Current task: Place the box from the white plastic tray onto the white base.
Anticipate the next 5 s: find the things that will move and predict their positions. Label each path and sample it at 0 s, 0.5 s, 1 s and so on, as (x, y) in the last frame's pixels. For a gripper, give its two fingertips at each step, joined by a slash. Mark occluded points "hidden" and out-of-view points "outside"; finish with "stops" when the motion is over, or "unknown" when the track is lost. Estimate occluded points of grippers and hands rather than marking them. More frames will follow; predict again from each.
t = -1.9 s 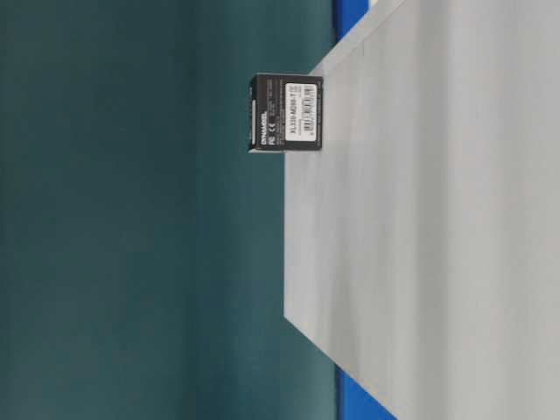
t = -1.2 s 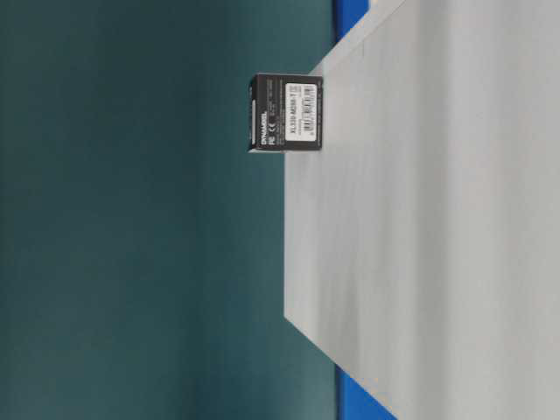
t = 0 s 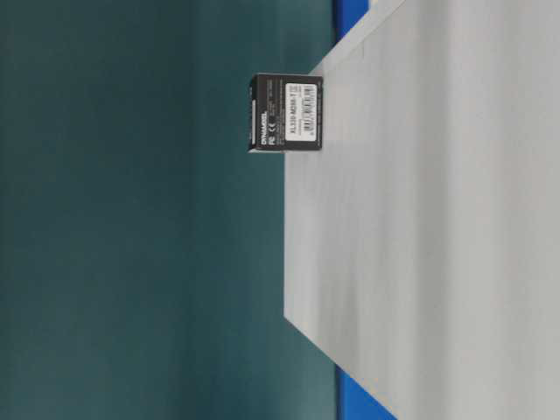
black Dynamixel box: hidden hidden hidden hidden hidden (190, 45) (238, 69) (290, 91) (308, 94) (311, 93) (313, 93)
black robot gripper: outside outside outside outside outside (200, 26)/(193, 52) (249, 56)/(239, 77) (303, 81)/(289, 99) (323, 84)/(306, 102) (328, 84)/(309, 102) (332, 84)/(313, 102)

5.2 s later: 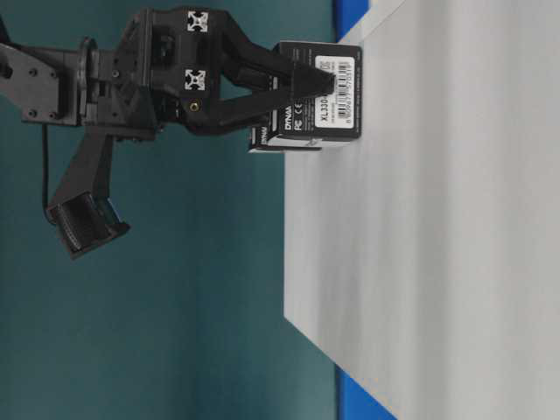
black robot gripper: (333, 84)/(314, 102) (350, 79)/(315, 106) (249, 92)/(235, 111) (118, 113)/(111, 119) (63, 59)/(56, 65) outside outside outside outside outside outside

